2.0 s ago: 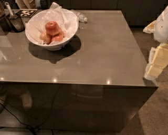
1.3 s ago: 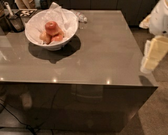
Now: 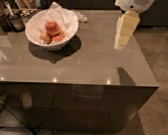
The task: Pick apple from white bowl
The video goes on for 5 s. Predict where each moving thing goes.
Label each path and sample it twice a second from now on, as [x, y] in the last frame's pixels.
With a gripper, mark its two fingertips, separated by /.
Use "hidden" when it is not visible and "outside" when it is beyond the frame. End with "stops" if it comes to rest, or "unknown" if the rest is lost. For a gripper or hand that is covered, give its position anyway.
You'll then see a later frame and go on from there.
robot gripper: [119, 48]/[117, 42] [109, 40]/[108, 34] [99, 32]/[98, 26] [89, 26]/[88, 20] [80, 21]/[79, 16] [77, 20]/[76, 15] [68, 21]/[67, 15] [66, 22]/[65, 16] [61, 28]/[60, 21] [56, 31]/[55, 24] [57, 33]/[55, 26]

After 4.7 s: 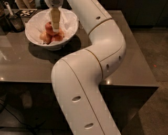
robot gripper: [56, 31]/[55, 24] [57, 34]/[55, 26] [57, 36]/[55, 28] [57, 37]/[55, 29] [57, 38]/[55, 30] [56, 39]/[55, 31] [56, 39]/[55, 31] [57, 40]/[55, 32] [56, 40]/[54, 31] [55, 38]/[53, 29] [55, 38]/[53, 28]

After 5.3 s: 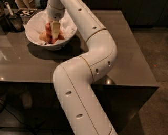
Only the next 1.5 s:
red apple: [52, 29] [51, 23] [48, 16] [46, 11]
robot gripper: [55, 38]/[53, 28] [53, 31]/[52, 22] [50, 25]/[49, 16] [49, 21]/[48, 13]

